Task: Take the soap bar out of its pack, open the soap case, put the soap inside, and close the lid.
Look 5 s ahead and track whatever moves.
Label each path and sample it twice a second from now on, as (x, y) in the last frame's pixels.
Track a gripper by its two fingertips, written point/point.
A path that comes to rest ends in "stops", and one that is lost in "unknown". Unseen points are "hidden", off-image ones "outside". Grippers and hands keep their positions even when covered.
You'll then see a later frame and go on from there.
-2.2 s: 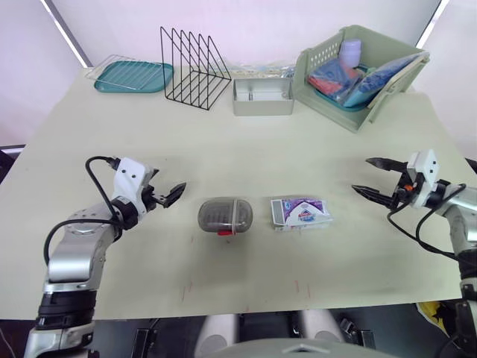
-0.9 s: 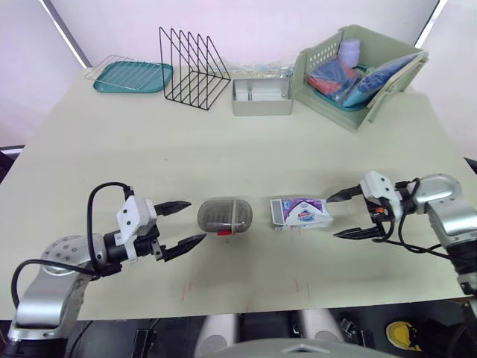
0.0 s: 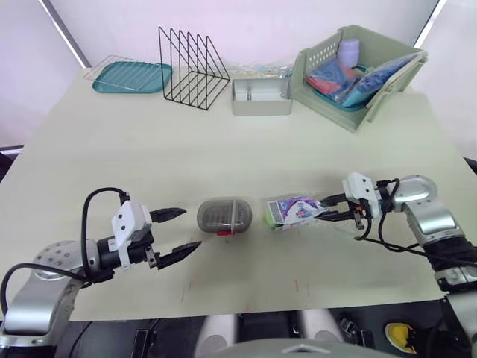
purple and white soap pack: (297, 211) (300, 212) (316, 207) (338, 193) (364, 170) (367, 147) (370, 152) (371, 153) (369, 153) (372, 154) (375, 154)
green soap bar: (287, 214) (286, 216) (295, 213) (301, 214) stops
left gripper: (186, 211)/(202, 242) (187, 210)/(202, 240) (189, 208)/(204, 239) (192, 208)/(207, 239) (195, 209)/(209, 240) (206, 201)/(221, 233) (205, 204)/(221, 238) (204, 206)/(219, 240) (202, 198)/(215, 232) (206, 191)/(214, 228) (207, 199)/(213, 232)
right gripper: (317, 202)/(314, 217) (324, 200)/(324, 208) (340, 194)/(340, 202) (364, 184)/(363, 192) (393, 169)/(387, 177) (380, 157)/(376, 160) (385, 162)/(369, 169) (390, 168)/(365, 181) (377, 195)/(370, 223) (335, 208)/(342, 249) (330, 203)/(335, 243)

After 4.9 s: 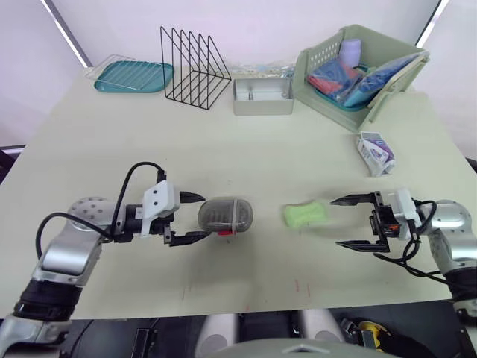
translucent gray soap case body: (218, 216) (219, 216) (221, 219) (221, 219) (221, 218) (227, 215) (243, 211) (258, 208) (261, 206) stops
translucent gray soap case lid: (243, 216) (243, 216) (245, 214) (246, 213) (245, 213) (252, 211) (270, 208) (288, 205) (291, 203) (292, 202) (295, 200)
gray slotted soap tray: (223, 216) (224, 217) (225, 218) (226, 218) (226, 217) (232, 214) (248, 211) (264, 208) (267, 206) stops
left gripper: (206, 199)/(212, 233) (211, 198)/(216, 231) (216, 204)/(220, 237) (216, 205)/(222, 238) (219, 203)/(224, 235) (224, 202)/(229, 232) (240, 197)/(245, 230) (256, 191)/(261, 227) (259, 188)/(265, 225) stops
right gripper: (330, 203)/(335, 242) (331, 204)/(335, 244) (331, 205)/(335, 243) (331, 205)/(335, 243) (331, 205)/(335, 244) (323, 205)/(327, 238) (303, 202)/(308, 223) (283, 200)/(288, 207) (279, 199)/(284, 204) (284, 199)/(287, 203) (289, 197)/(291, 200)

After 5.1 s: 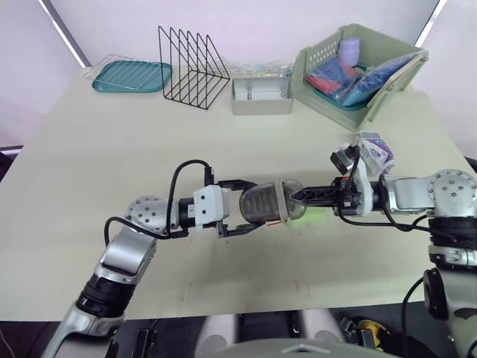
translucent gray soap case body: (263, 202) (259, 206) (257, 209) (256, 209) (254, 206) (249, 200) (239, 203) (235, 210) (233, 212) (227, 211) (221, 209)
translucent gray soap case lid: (295, 199) (318, 192) (347, 182) (339, 183) (331, 185) stops
gray slotted soap tray: (268, 202) (265, 206) (262, 208) (261, 209) (258, 206) (253, 200) (244, 203) (241, 211) (246, 214) (251, 214) (257, 213)
left gripper: (259, 185)/(266, 222) (254, 189)/(261, 225) (251, 193)/(258, 228) (250, 193)/(258, 228) (248, 191)/(255, 224) (243, 187)/(251, 217) (236, 189)/(240, 219) (233, 194)/(234, 226) (231, 195)/(231, 228) (225, 194)/(225, 227) (220, 193)/(219, 225)
right gripper: (290, 196)/(292, 200) (312, 189)/(315, 193) (340, 178)/(343, 182) (335, 178)/(339, 181) (332, 185)/(335, 196) (330, 204)/(329, 236) (334, 212)/(331, 253) (336, 219)/(336, 261) (334, 222)/(335, 266) (332, 221)/(333, 263) (330, 219)/(330, 261)

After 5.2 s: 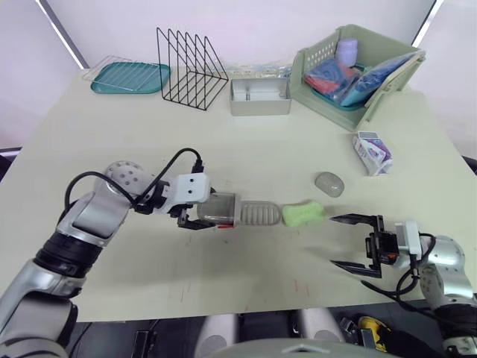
green soap bar: (304, 214) (304, 214) (304, 214) (304, 214) (306, 215) (306, 216) (289, 214) (263, 210) (261, 212) stops
left gripper: (218, 192)/(216, 225) (212, 187)/(212, 221) (215, 185)/(224, 221) (180, 208)/(203, 235) (177, 219)/(195, 252) (177, 226)/(192, 262) (179, 224)/(194, 259) (178, 220)/(194, 254) (178, 218)/(194, 253) (180, 212)/(196, 247) (184, 204)/(197, 239)
right gripper: (329, 219)/(329, 260) (328, 217)/(329, 259) (320, 200)/(321, 239) (299, 198)/(306, 233) (301, 202)/(306, 228) (301, 206)/(306, 227) (284, 205)/(287, 225) (260, 201)/(260, 220) (264, 193)/(263, 218) (289, 193)/(288, 228) (318, 212)/(318, 253)

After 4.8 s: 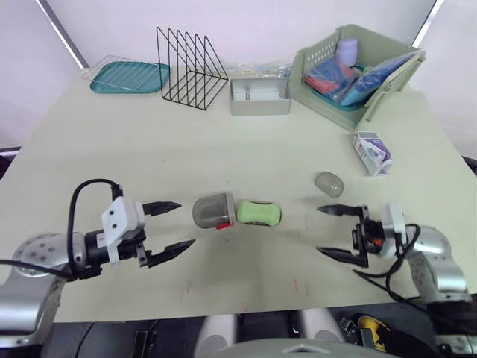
green soap bar: (259, 213) (259, 213) (259, 213) (259, 213) (259, 213) (259, 213) (260, 213) (260, 212) (261, 212) (260, 210) (273, 216)
gray slotted soap tray: (259, 213) (259, 213) (259, 213) (259, 213) (259, 213) (259, 213) (260, 213) (260, 213) (261, 214) (260, 213) (273, 217)
left gripper: (182, 205)/(196, 239) (188, 204)/(198, 238) (199, 194)/(204, 227) (208, 193)/(212, 225) (213, 192)/(215, 225) (213, 192)/(216, 224) (213, 191)/(215, 222) (212, 190)/(215, 222) (213, 192)/(216, 224) (209, 195)/(212, 227) (218, 196)/(221, 229)
right gripper: (317, 209)/(316, 248) (320, 217)/(320, 259) (315, 214)/(314, 255) (316, 214)/(314, 255) (316, 215)/(315, 255) (316, 215)/(315, 256) (294, 204)/(292, 242) (265, 191)/(261, 226) (265, 201)/(259, 232) (262, 201)/(255, 224) (271, 205)/(270, 230)

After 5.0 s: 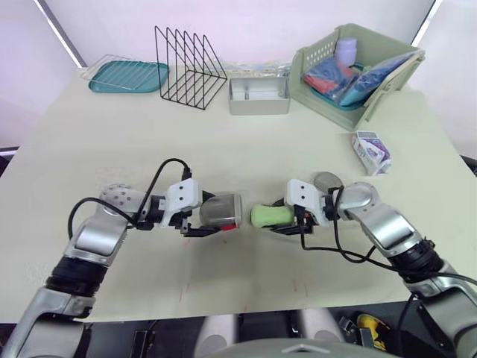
green soap bar: (273, 216) (274, 214) (278, 212) (281, 208) (272, 210) (269, 208) (270, 207) (271, 205) (272, 202) (275, 204) (277, 204)
translucent gray soap case body: (221, 212) (237, 214) (252, 212) (265, 211) (266, 211) (265, 209) (266, 208) (267, 205) (268, 204) (271, 205) (273, 205)
gray slotted soap tray: (273, 217) (274, 215) (278, 213) (281, 210) (274, 211) (271, 210) (271, 208) (272, 206) (274, 204) (277, 206) (279, 207)
left gripper: (218, 196)/(221, 229) (234, 198)/(237, 231) (249, 196)/(252, 229) (261, 195)/(265, 228) (263, 195)/(266, 227) (262, 193)/(265, 226) (262, 192)/(266, 224) (263, 189)/(268, 222) (264, 187)/(270, 220) (267, 188)/(273, 222) (269, 189)/(275, 222)
right gripper: (271, 205)/(270, 230) (272, 203)/(271, 228) (278, 199)/(277, 226) (291, 195)/(290, 224) (307, 200)/(305, 218) (296, 204)/(296, 209) (296, 203)/(295, 215) (296, 213)/(297, 222) (288, 219)/(293, 221) (279, 211)/(287, 215) (274, 206)/(283, 211)

